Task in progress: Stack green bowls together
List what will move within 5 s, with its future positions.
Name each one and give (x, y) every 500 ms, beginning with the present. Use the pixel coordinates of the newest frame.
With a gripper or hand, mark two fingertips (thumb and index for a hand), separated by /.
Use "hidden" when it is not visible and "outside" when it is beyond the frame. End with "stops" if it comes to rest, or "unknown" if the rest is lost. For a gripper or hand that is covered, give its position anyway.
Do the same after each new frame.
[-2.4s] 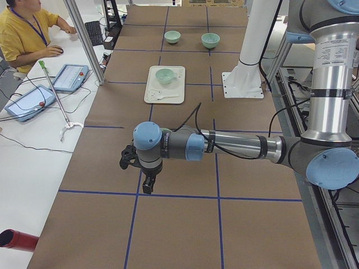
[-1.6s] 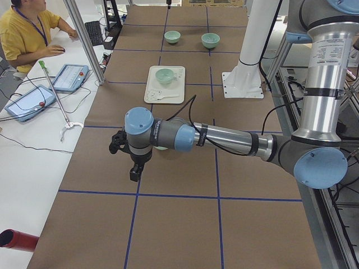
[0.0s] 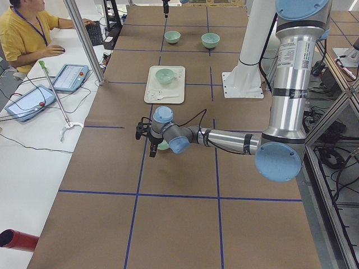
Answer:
pale green bowl: (161, 143) (161, 143) (156, 122) (155, 101) (159, 84) (163, 70) (163, 72) (163, 73) stops
left gripper: (152, 157)/(154, 152) (156, 152)/(157, 149) (154, 132)/(155, 130) (155, 111)/(156, 109) (162, 92)/(162, 90) (166, 77)/(167, 75) (165, 79)/(166, 77) (164, 81)/(166, 79) (164, 82)/(166, 80) (163, 84)/(166, 81) (154, 94)/(157, 91)
hand on the right: (89, 25)/(95, 24) (89, 25)/(95, 25) (89, 26)/(96, 25) (90, 26)/(96, 25) (90, 26)/(96, 26) (90, 26)/(97, 26) (90, 26)/(97, 26) (90, 26)/(97, 26) (82, 29)/(88, 29) (72, 33)/(76, 34) (65, 36)/(69, 37)

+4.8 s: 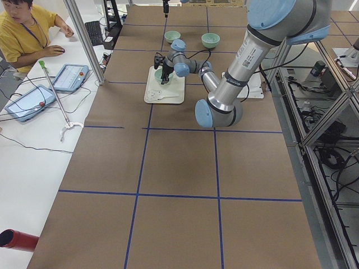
pale green bowl: (172, 37) (172, 37) (172, 37) (172, 37) (172, 37) (171, 37) (169, 38) (165, 43) (165, 52) (165, 61) (165, 71)
left gripper: (163, 85)/(166, 81) (141, 108)/(144, 106) (127, 133)/(129, 132) (130, 162)/(132, 160) (133, 190)/(136, 188) (138, 197)/(140, 195) (142, 196)/(144, 194) (141, 191)/(144, 188) (141, 189)/(143, 186) (141, 187)/(143, 185) (140, 185)/(143, 183)
right gripper: (166, 18)/(166, 16) (167, 21)/(167, 20) (168, 25)/(168, 23) (168, 29)/(168, 27) (169, 33)/(169, 30) (169, 33)/(169, 32) (169, 33)/(169, 32) (165, 38)/(165, 37) (165, 47)/(165, 45) (165, 56)/(165, 54) (165, 65)/(165, 63)

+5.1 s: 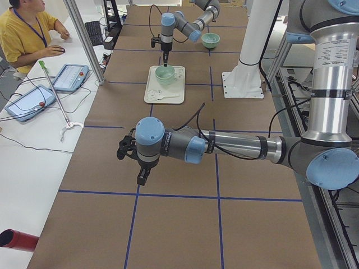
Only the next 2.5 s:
left gripper: (140, 185)/(142, 183) (141, 186)/(142, 183) (141, 187)/(143, 184) (146, 196)/(147, 193) (149, 201)/(150, 198) (147, 199)/(148, 196)
right gripper: (165, 67)/(165, 65) (163, 65)/(163, 63) (160, 63)/(161, 61) (156, 35)/(157, 33) (158, 13)/(159, 12) (173, 7)/(173, 6)
hand on the left: (59, 47)/(65, 50) (53, 40)/(59, 43) (48, 34)/(52, 35) (42, 34)/(47, 36) (38, 35)/(43, 38) (38, 38)/(42, 41)
hand on the right: (61, 38)/(65, 39) (55, 36)/(58, 39) (49, 35)/(51, 39) (43, 34)/(46, 40) (38, 34)/(41, 40) (35, 34)/(37, 39)

